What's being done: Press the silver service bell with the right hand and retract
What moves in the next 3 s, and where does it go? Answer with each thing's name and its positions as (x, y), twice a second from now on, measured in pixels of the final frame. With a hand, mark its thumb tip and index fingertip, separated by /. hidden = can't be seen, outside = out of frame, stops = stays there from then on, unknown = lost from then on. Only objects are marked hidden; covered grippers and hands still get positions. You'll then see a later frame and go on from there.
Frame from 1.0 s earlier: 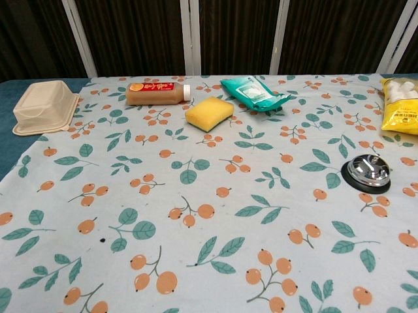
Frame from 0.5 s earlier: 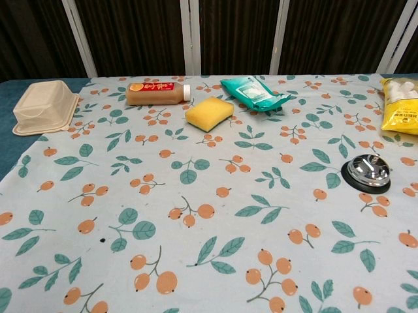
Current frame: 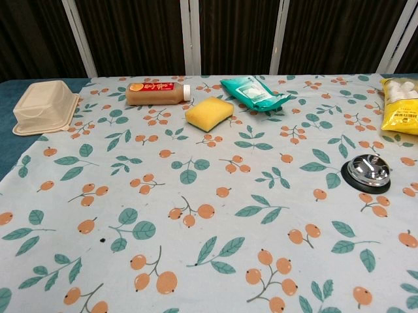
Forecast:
right robot hand: outside outside (388, 133)/(345, 113) (378, 147)/(338, 127) (369, 159)/(330, 140) (371, 144)/(331, 123) outside

